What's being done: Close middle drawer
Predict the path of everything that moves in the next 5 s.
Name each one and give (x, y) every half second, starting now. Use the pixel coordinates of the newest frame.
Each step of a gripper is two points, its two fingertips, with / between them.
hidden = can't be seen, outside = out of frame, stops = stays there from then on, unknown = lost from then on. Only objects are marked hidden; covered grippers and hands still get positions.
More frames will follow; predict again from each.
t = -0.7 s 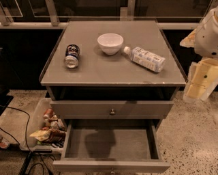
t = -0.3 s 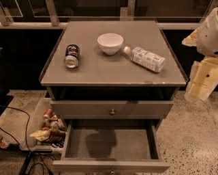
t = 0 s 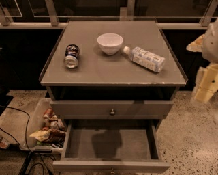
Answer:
robot gripper: (187, 48)/(195, 100) (190, 69)/(198, 115) (181, 97)/(188, 125) (182, 104)/(184, 115) (179, 112)/(180, 118) (166, 128)/(167, 134) (159, 135)/(160, 139) (154, 139)/(154, 143) (146, 151)/(147, 154) (141, 160)/(141, 163) (139, 164)/(140, 167)

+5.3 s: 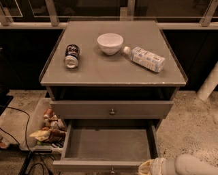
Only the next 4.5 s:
gray drawer with metal knob: (112, 145) (112, 145) (112, 145) (112, 145) (112, 144) (112, 135) (112, 129) (112, 124) (112, 118) (112, 118)
robot gripper: (139, 168)/(139, 171) (137, 171)/(137, 174) (136, 172)/(137, 174) (136, 172)/(137, 174) (136, 167)/(138, 174) (136, 154)/(138, 165) (133, 146)/(132, 152) (133, 141)/(133, 143) (134, 134)/(134, 136) (134, 134)/(134, 136)

